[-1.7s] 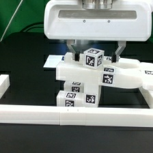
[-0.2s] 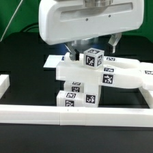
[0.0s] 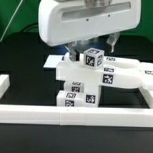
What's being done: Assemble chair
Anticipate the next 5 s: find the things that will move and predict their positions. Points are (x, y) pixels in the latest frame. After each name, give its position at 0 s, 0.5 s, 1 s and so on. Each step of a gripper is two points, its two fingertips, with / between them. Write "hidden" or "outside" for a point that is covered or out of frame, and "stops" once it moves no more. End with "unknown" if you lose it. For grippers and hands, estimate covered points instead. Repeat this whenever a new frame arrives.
white cube chair nut: (94, 59) (92, 59) (90, 59) (87, 60) (83, 60) stops
white partly assembled chair: (102, 78) (100, 79) (99, 79) (96, 79) (94, 80) stops
gripper: (78, 59)/(105, 52) (83, 58)/(95, 53) (80, 58)/(91, 54) (78, 57)/(91, 55) (77, 56)/(91, 56) (80, 56)/(92, 58) (83, 55)/(92, 59) (86, 56)/(91, 60) (86, 55)/(91, 62) (78, 55)/(97, 62) (71, 59)/(100, 63)

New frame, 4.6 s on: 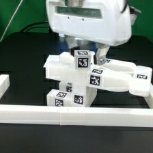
gripper: (76, 56)/(98, 62) (70, 60)/(101, 63) (68, 63)/(100, 61) (76, 63)/(91, 62) (76, 63)/(89, 62) (77, 62)/(89, 63) (79, 62)/(89, 64) (79, 62)/(85, 65) (82, 61)/(85, 65) (85, 62)/(81, 66) (86, 62)/(80, 70)

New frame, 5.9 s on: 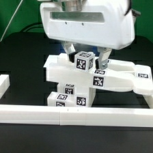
white cube chair nut: (85, 61) (85, 61) (85, 61) (85, 61) (84, 62) (82, 62) (81, 63) (80, 63) (78, 64) (78, 64) (83, 64)
white partly assembled chair: (95, 80) (95, 80) (95, 80) (95, 80) (94, 81) (93, 81) (92, 81) (91, 82) (91, 81) (91, 81) (96, 81)
gripper: (76, 61)/(99, 67) (69, 64)/(100, 65) (66, 67)/(99, 64) (70, 65)/(98, 58) (74, 67)/(95, 58) (78, 66)/(86, 61) (74, 65)/(85, 62) (71, 64)/(85, 64) (71, 64)/(86, 64) (72, 64)/(85, 66) (78, 64)/(87, 67)

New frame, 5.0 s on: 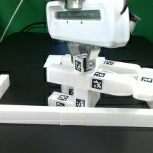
gripper: (78, 64)/(87, 67) (74, 62)/(94, 66) (68, 61)/(99, 63) (66, 54)/(101, 53) (68, 55)/(102, 53) (68, 58)/(101, 54) (69, 62)/(97, 55) (73, 64)/(95, 58) (77, 62)/(90, 60) (77, 62)/(91, 62) (77, 61)/(91, 62)

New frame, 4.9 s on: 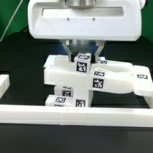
white partly assembled chair: (93, 81) (94, 81) (95, 82) (95, 82) (95, 82) (95, 82) (93, 81) (91, 81) (92, 81) (96, 82) (98, 82)
gripper: (77, 61)/(91, 62) (78, 61)/(90, 63) (77, 60)/(92, 64) (70, 60)/(101, 64) (66, 61)/(100, 60) (66, 63)/(98, 59) (73, 63)/(91, 59) (75, 62)/(88, 60) (74, 61)/(89, 61) (76, 61)/(90, 62) (71, 60)/(95, 64)

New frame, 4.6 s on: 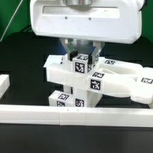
white cube chair nut: (83, 64) (85, 64) (86, 63) stops
gripper: (76, 61)/(90, 62) (71, 59)/(96, 64) (86, 41)/(115, 43) (91, 41)/(119, 42) (107, 44)/(134, 45) (109, 46)/(135, 48) (116, 50)/(141, 51) (119, 51)/(144, 52) (124, 56)/(149, 56) (116, 58)/(140, 58) (115, 61)/(138, 61)

